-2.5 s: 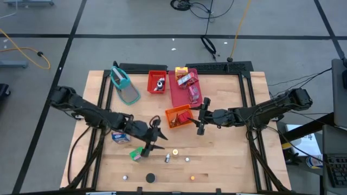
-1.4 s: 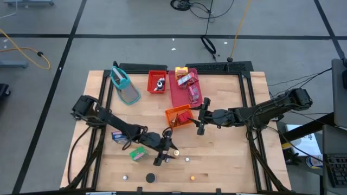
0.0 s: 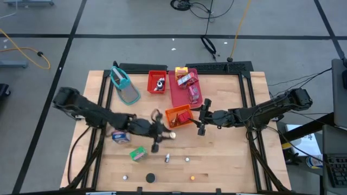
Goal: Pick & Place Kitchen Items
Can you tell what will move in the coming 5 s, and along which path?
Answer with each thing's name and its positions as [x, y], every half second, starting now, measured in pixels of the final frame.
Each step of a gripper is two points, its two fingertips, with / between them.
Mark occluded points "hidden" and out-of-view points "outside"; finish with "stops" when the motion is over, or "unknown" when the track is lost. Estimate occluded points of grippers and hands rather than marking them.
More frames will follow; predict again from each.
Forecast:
small bottle with cream cap: [172, 136] [161, 103] [154, 86] [149, 79] [153, 79] [155, 79] [156, 82] [155, 84] stops
robot's left gripper: [174, 133]/[174, 137] [161, 98]/[162, 101] [153, 83]/[156, 85] [149, 77]/[151, 79] [152, 78]/[155, 79] [154, 78]/[156, 79] [157, 80]/[159, 82] [157, 83]/[159, 85] [155, 81]/[161, 86] [158, 80]/[163, 86] [165, 95]/[168, 103]
robot's right gripper: [188, 118]/[190, 110] [187, 118]/[189, 109] [187, 118]/[189, 109] [187, 118]/[189, 109] [187, 118]/[189, 109] [187, 118]/[189, 109] [187, 118]/[189, 109] [187, 118]/[189, 109] [187, 118]/[189, 109] [187, 118]/[189, 110] [189, 140]/[187, 132]

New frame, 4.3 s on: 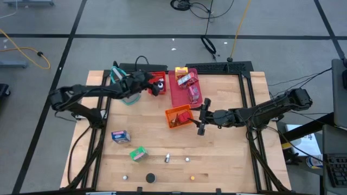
small bottle with white cap: [187, 160] [187, 160] [187, 160] [187, 160] [187, 160] [187, 160] [187, 157] [186, 138] [182, 117] [180, 112] [179, 111]
robot's left gripper: [155, 76]/[160, 81] [164, 90]/[167, 97] [166, 98]/[168, 105] [166, 98]/[168, 106] [166, 98]/[168, 106] [166, 98]/[168, 106] [166, 98]/[168, 106] [167, 99]/[169, 107] [171, 106]/[171, 116] [175, 108]/[175, 118] [181, 108]/[181, 118]
robot's right gripper: [187, 118]/[189, 109] [188, 131]/[187, 123] [190, 149]/[188, 141] [188, 161]/[186, 154] [188, 162]/[187, 156] [186, 163]/[184, 159] [186, 161]/[185, 159] [184, 140]/[184, 138] [179, 115]/[179, 114] [177, 111]/[177, 109] [177, 110]/[177, 108]

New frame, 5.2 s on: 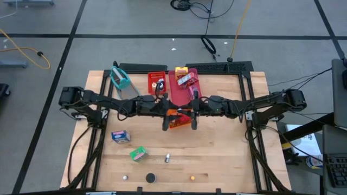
small bottle with white cap: [179, 111] [179, 110] [177, 107] [165, 85] [161, 80] [159, 77] [158, 77] [158, 77] hidden hidden hidden
robot's left gripper: [182, 109]/[183, 116] [182, 112]/[182, 113] [181, 107]/[181, 109] [167, 84]/[168, 85] [160, 74]/[161, 75] [158, 75]/[159, 76] [158, 75]/[161, 77] [159, 77]/[164, 80] [163, 77]/[168, 81] stops
robot's right gripper: [177, 110]/[178, 109] [178, 110]/[178, 109] [178, 112]/[179, 106] [180, 115]/[181, 108] [180, 120]/[180, 113] [180, 120]/[180, 113] [181, 121]/[181, 114] [183, 125]/[183, 118] [192, 151]/[190, 145] [196, 172]/[193, 165] [193, 179]/[191, 172]

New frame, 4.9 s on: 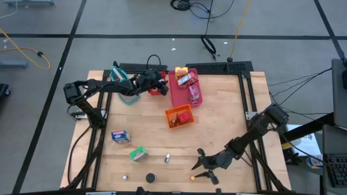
small bottle with orange cap: [192, 178] [192, 178] [192, 178] [192, 177] [191, 169] [187, 146] [184, 115] [186, 98] [184, 96] [184, 96] [182, 93]
robot's left gripper: [163, 77]/[168, 81] [163, 77]/[168, 81] [163, 77]/[168, 81] [163, 77]/[168, 81] [163, 77]/[168, 81] [167, 79]/[171, 83] [177, 85]/[178, 91] [182, 96]/[182, 103] [183, 95]/[182, 102] [183, 97]/[183, 98] [182, 95]/[182, 95]
robot's right gripper: [195, 177]/[192, 170] [194, 181]/[191, 175] [194, 182]/[192, 175] [191, 183]/[190, 180] [189, 175]/[189, 174] [184, 148]/[184, 147] [181, 116]/[181, 115] [182, 99]/[183, 98] [180, 97]/[180, 96] [180, 96]/[180, 95] [180, 97]/[181, 93]

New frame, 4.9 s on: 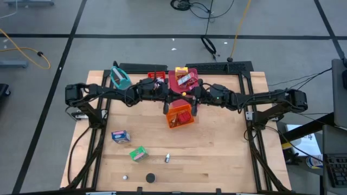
small bottle with orange cap: [184, 95] [173, 85] [163, 77] [159, 77] [156, 78] stops
robot's left gripper: [183, 96]/[183, 96] [177, 87]/[177, 87] [156, 78]/[157, 79] [151, 74]/[152, 75] [150, 73]/[153, 75] [152, 75]/[155, 78] [148, 90]/[150, 95] [134, 122]/[135, 126] [123, 129]/[124, 133] stops
robot's right gripper: [180, 97]/[181, 94] [185, 93]/[187, 89] [187, 95]/[188, 92] [185, 98]/[186, 94] [185, 98]/[186, 94] [185, 99]/[186, 96] [183, 108]/[184, 105] stops

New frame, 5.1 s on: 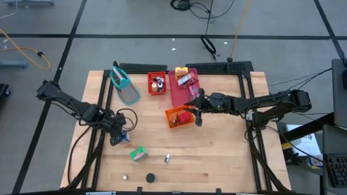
blue box: [121, 137] [123, 135] [125, 134] [136, 116] [152, 100] [165, 92] [175, 86] [174, 85] stops
robot's left gripper: [120, 130]/[121, 134] [121, 134]/[122, 135] [125, 132]/[125, 132] [133, 115]/[133, 115] [150, 99]/[150, 99] [166, 89]/[166, 89] [174, 84]/[174, 84] [173, 82]/[173, 82] [171, 80]/[171, 81] [170, 75]/[171, 78] [167, 72]/[169, 75]

